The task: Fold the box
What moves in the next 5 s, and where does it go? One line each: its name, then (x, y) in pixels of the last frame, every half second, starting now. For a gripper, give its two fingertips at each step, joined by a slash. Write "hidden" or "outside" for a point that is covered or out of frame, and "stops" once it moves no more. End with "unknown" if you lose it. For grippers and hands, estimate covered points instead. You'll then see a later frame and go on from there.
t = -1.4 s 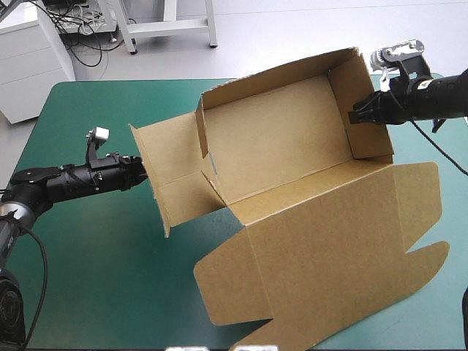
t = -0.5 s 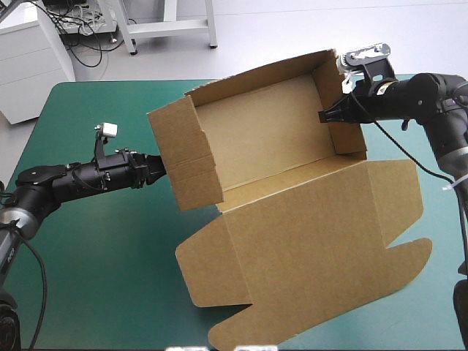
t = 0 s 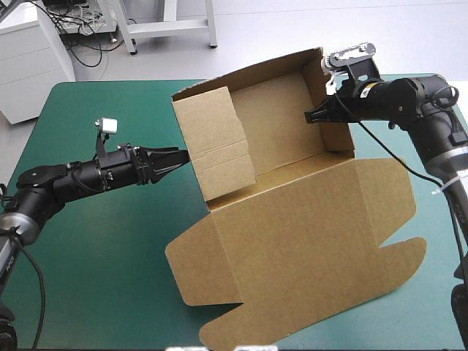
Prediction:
brown cardboard box: (287, 197) (282, 192) (277, 186) (273, 183) (273, 184) (271, 195) (266, 222) (263, 238) (263, 238) (267, 241) (275, 245)
left gripper: (190, 154)/(190, 158) (199, 142)/(196, 149) (207, 130)/(203, 140) (211, 121)/(206, 131) (207, 119)/(202, 123) (205, 125)/(200, 126) (205, 147)/(200, 147) (205, 161)/(200, 161) (205, 162)/(200, 162) (208, 167)/(203, 167) (213, 175)/(208, 175)
right gripper: (322, 116)/(326, 116) (323, 112)/(327, 112) (324, 109)/(328, 109) (325, 107)/(329, 107) (328, 109)/(331, 109) (326, 120)/(330, 120) (320, 145)/(323, 145) (316, 161)/(320, 161) (317, 162)/(320, 162) (320, 167)/(323, 167) (325, 173)/(329, 173)

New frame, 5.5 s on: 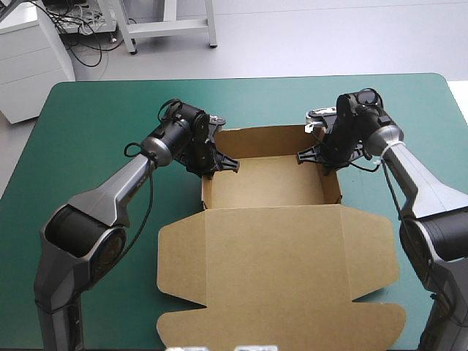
brown cardboard box: (276, 246) (276, 246) (276, 246) (276, 246) (277, 246) (281, 245) (303, 236) (353, 204) (392, 197) (395, 203) (395, 197)
left gripper: (214, 177)/(207, 177) (219, 163)/(195, 158) (182, 147)/(156, 138) (140, 216)/(116, 206) (120, 278)/(96, 268) (114, 281)/(89, 271) (115, 277)/(90, 268) (113, 278)/(89, 269) stops
right gripper: (323, 173)/(330, 173) (309, 170)/(333, 167) (318, 161)/(344, 158) (315, 163)/(341, 160) (312, 172)/(334, 169) (322, 171)/(327, 170) (331, 155)/(335, 153) (391, 125)/(395, 125) (454, 129)/(459, 130) (455, 139)/(462, 141) (452, 124)/(467, 129)

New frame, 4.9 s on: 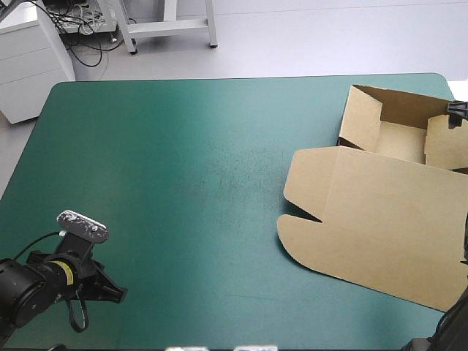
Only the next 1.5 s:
left gripper: (110, 279)/(86, 270) (112, 276)/(87, 267) (110, 281)/(85, 273) (109, 286)/(83, 279)
right gripper: (452, 128)/(467, 132) (450, 96)/(467, 102) (413, 154)/(434, 153) (376, 215)/(400, 207)

